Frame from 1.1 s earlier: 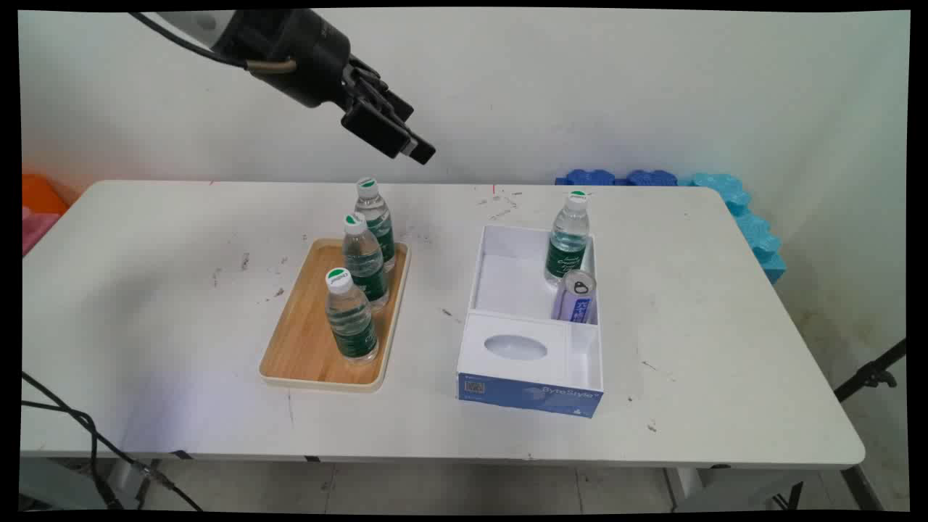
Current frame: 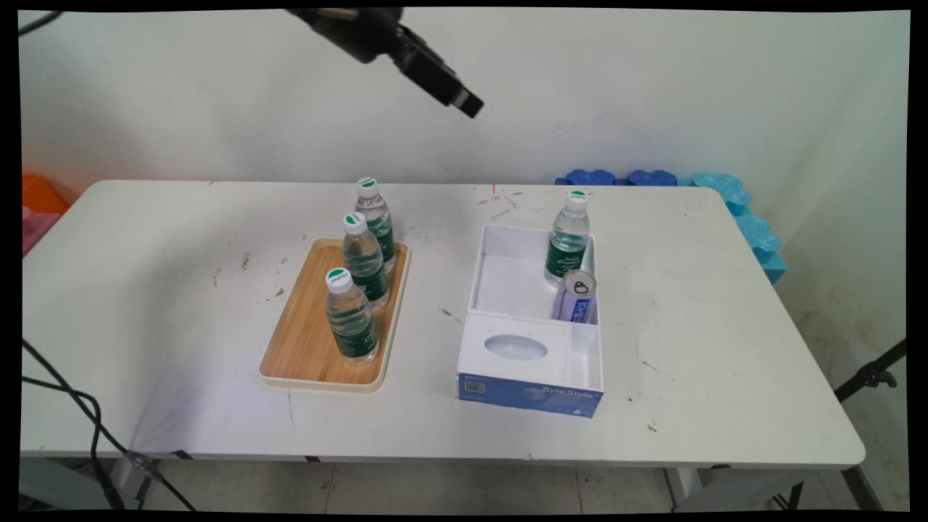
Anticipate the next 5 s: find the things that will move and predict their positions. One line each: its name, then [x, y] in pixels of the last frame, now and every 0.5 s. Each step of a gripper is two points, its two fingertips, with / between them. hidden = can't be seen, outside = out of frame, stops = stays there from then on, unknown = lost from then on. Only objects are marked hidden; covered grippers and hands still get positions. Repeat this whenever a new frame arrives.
water bottle with green label: [567, 242] [567, 242] [567, 242] [567, 242] [569, 243] [572, 243] [570, 221] [565, 187] [537, 146] [468, 128] [403, 147]
robot gripper: [477, 110]/[465, 100] [522, 157]/[512, 145] [551, 204]/[542, 188] [566, 227]/[556, 209] [574, 234]/[566, 217] [581, 238]/[575, 223] [579, 216]/[575, 202] [574, 182]/[569, 168] [542, 137]/[537, 124] [465, 116]/[462, 99] [396, 135]/[396, 116]

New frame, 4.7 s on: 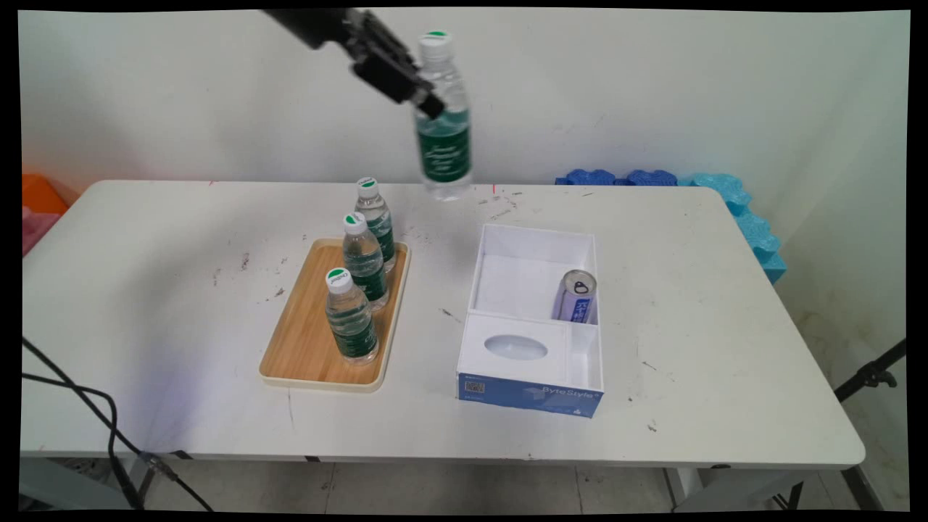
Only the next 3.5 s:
water bottle with green label: [444, 123] [382, 158] [320, 194] [274, 226] [286, 247] [298, 268] [308, 284] [310, 290]
robot gripper: [438, 110]/[435, 91] [375, 147]/[376, 128] [312, 185]/[317, 165] [264, 219]/[272, 199] [278, 241]/[286, 220] [293, 262]/[299, 242] [304, 281]/[309, 259] [309, 289]/[312, 262]

